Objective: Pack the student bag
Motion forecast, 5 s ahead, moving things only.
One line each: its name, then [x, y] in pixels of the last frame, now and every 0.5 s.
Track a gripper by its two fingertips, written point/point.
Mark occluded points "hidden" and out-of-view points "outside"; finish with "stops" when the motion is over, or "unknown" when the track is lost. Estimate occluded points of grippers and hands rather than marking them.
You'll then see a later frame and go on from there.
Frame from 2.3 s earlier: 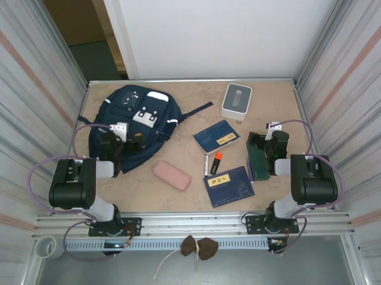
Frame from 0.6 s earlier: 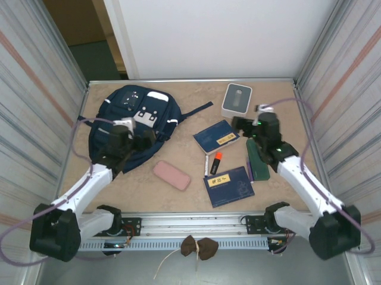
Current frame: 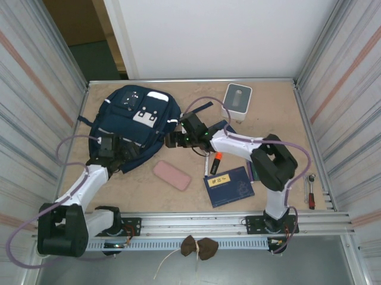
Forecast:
navy backpack: [133, 125] [140, 122] [146, 118] [153, 115] [152, 116] [151, 116] [149, 117] [151, 118] [155, 116] [159, 115] [160, 115]
left gripper: [135, 146]/[133, 156] [137, 137]/[136, 146] [139, 128]/[139, 135] [141, 119]/[142, 125] [151, 124]/[152, 131] [162, 130]/[163, 137] [173, 135]/[173, 143] [172, 137]/[172, 142] [161, 140]/[161, 144] [159, 142]/[159, 145] [166, 144]/[166, 147]
right gripper: [166, 135]/[166, 146] [170, 126]/[170, 135] [175, 118]/[174, 123] [179, 109]/[178, 112] [178, 109]/[177, 112] [177, 109]/[176, 112] [176, 109]/[174, 112] [176, 110]/[175, 113] [182, 112]/[181, 115] [190, 112]/[188, 116] [189, 117]/[192, 125]

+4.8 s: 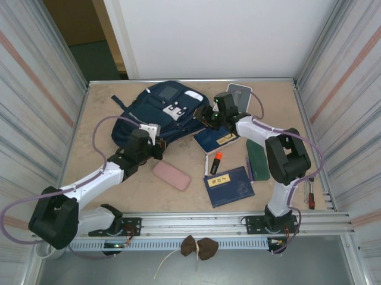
navy backpack: [160, 115] [161, 115] [164, 116] [168, 118] [170, 118] [170, 118] [170, 118] [170, 118] [172, 120] stops
left gripper: [166, 143]/[166, 146] [168, 146]/[168, 149] [163, 147]/[163, 150] [159, 149]/[159, 151] [159, 145]/[159, 148] [162, 140]/[162, 142] [163, 138]/[163, 141] [155, 139]/[155, 142] [155, 140]/[155, 142] [166, 140]/[166, 142] [153, 137]/[153, 139]
right gripper: [195, 112]/[194, 115] [180, 125]/[190, 140] [186, 123]/[191, 133] [192, 121]/[193, 126] [195, 119]/[192, 126] [197, 117]/[189, 131] [183, 124]/[180, 138] [182, 127]/[180, 135] [184, 130]/[183, 133] [181, 132]/[180, 138] [178, 130]/[177, 136]

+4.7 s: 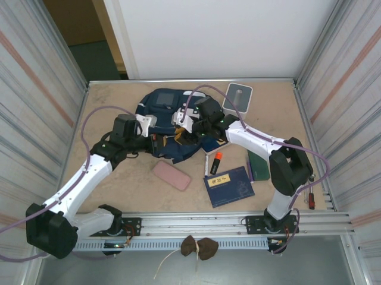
left gripper: [166, 140]/[166, 142] [145, 135]/[145, 137] [150, 143]/[150, 146] [156, 152]/[156, 154] [161, 158]/[161, 160] [165, 161]/[165, 164] [167, 163]/[167, 165] [161, 160]/[161, 163] [154, 150]/[154, 152] [152, 152]/[152, 154] [152, 153]/[152, 155]
right gripper: [176, 131]/[176, 140] [180, 130]/[179, 133] [178, 137]/[176, 145] [177, 144]/[174, 157] [175, 150]/[173, 163] [175, 153]/[173, 159] [174, 154]/[173, 158] [175, 153]/[174, 156] [181, 142]/[180, 145] [170, 142]/[168, 148] [163, 142]/[162, 150]

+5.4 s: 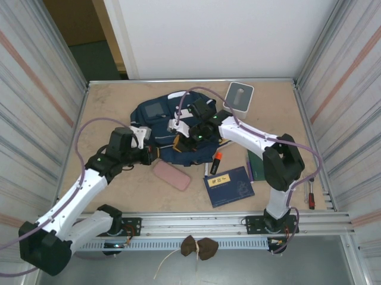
navy backpack: [176, 128] [176, 128] [175, 129] [173, 128] [173, 127] [172, 127] [169, 130] [165, 135] [165, 136] [166, 135] [159, 133]
left gripper: [159, 151]/[159, 154] [156, 150]/[156, 152] [156, 150]/[156, 153] [147, 149]/[147, 151] [152, 149]/[152, 151] [147, 147]/[147, 150] [151, 145]/[150, 150] [171, 144]/[168, 153] [192, 152]/[190, 158] [188, 149]/[186, 152] [171, 131]/[170, 133]
right gripper: [174, 144]/[173, 148] [180, 138]/[179, 146] [170, 142]/[168, 153] [171, 146]/[170, 150] [171, 141]/[169, 150] [169, 141]/[167, 148] [178, 145]/[177, 149] [192, 149]/[192, 154] [198, 151]/[198, 155] [203, 149]/[203, 154] [213, 142]/[213, 148]

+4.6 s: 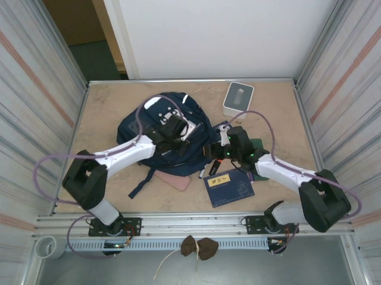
navy backpack: [166, 134] [157, 133] [154, 132] [145, 130] [137, 128] stops
thick blue book with yellow label: [218, 138] [218, 138] [218, 138] [218, 138] [218, 138] [218, 138] [217, 136] [211, 128] [206, 120] [201, 112] [199, 105]
white marker with blue cap: [204, 166] [204, 166] [204, 166] [204, 166] [204, 166] [204, 166] [204, 165] [203, 161] [202, 157] [202, 153] [202, 151]
left gripper: [186, 148]/[183, 151] [167, 127]/[166, 129] [155, 111]/[155, 113] [155, 112]/[154, 117] [173, 117]/[172, 124] [211, 127]/[207, 132] [211, 129]/[208, 133] [206, 121]/[204, 125] [201, 113]/[200, 116] [195, 106]/[195, 108] [191, 99]/[191, 100]
right gripper: [204, 148]/[204, 153] [215, 141]/[215, 147] [225, 134]/[224, 141] [224, 135]/[223, 142] [223, 136]/[220, 143] [223, 135]/[220, 142] [223, 133]/[221, 139] [219, 124]/[217, 129] [214, 116]/[213, 119] [210, 109]/[210, 112] [208, 113]/[208, 115]

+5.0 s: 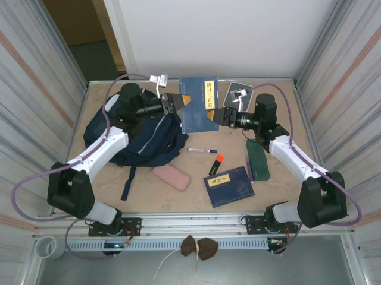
navy backpack: [136, 128] [136, 128] [136, 128] [139, 127] [142, 125] [146, 123] [149, 122] [145, 123] [138, 122] stops
thick blue book with yellow label: [199, 105] [200, 107] [222, 111] [220, 118] [206, 124] [176, 120] hidden hidden hidden hidden hidden
thin blue notebook with yellow label: [229, 187] [229, 187] [229, 187] [229, 187] [229, 187] [229, 187] [229, 187] [229, 187] [229, 187] [228, 186] [223, 178]
left gripper: [191, 99]/[191, 100] [188, 103]/[188, 106] [172, 126]/[170, 134] [165, 124]/[164, 128] [155, 113]/[155, 116] [149, 100]/[149, 102] [148, 96]/[148, 98] [148, 101]/[148, 103] [175, 119]/[174, 126] [201, 152]/[198, 159] [201, 159]/[198, 166]
right gripper: [207, 114]/[207, 116] [206, 111]/[206, 112] [227, 113]/[227, 115] [224, 120]/[224, 121] [210, 125]/[210, 126] [181, 120]/[181, 122] [160, 117]/[160, 121] [188, 114]/[187, 120] [221, 154]/[220, 162] [228, 170]/[227, 176] [219, 154]/[218, 161]

